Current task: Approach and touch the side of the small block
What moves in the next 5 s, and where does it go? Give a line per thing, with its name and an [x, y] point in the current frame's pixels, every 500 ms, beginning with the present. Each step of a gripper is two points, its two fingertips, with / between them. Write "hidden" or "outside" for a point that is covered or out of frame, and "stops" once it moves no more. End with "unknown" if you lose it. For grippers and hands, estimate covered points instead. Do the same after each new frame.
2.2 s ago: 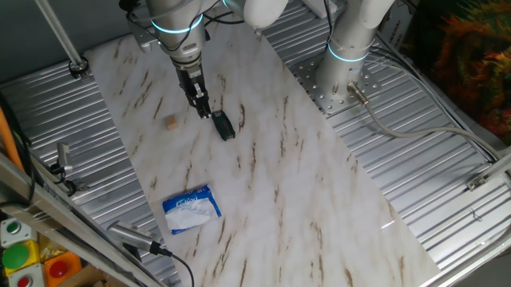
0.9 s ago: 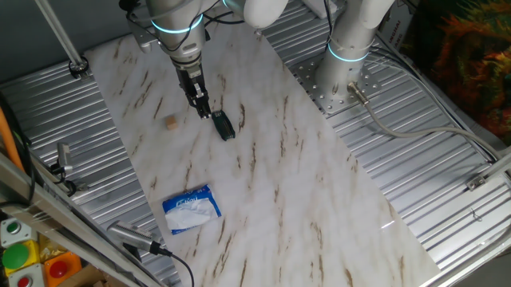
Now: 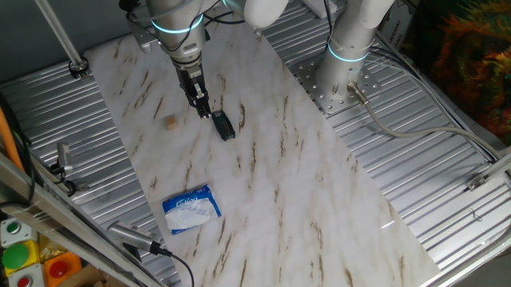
gripper: [204, 118]/[189, 92] [202, 113]/[194, 101] [198, 110]/[196, 106] [198, 107]/[198, 107] [198, 108]/[198, 108] [194, 119]/[194, 119] [181, 132]/[181, 132] [166, 132]/[166, 132] [167, 134]/[167, 134] [172, 134]/[172, 134] [171, 132]/[171, 132]

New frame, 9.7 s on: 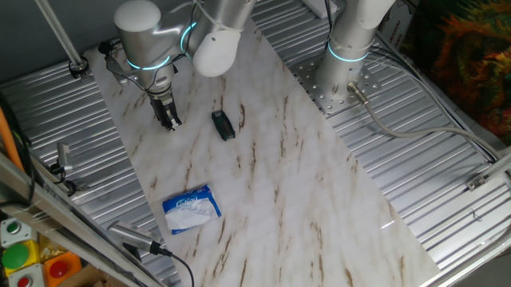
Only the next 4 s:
gripper: [171, 132]/[171, 132] [171, 132]/[171, 132] [171, 132]/[171, 132] [171, 132]/[171, 132] [170, 134]/[170, 134] [173, 137]/[173, 137] [176, 130]/[176, 130] [181, 122]/[181, 122] [181, 122]/[181, 122]

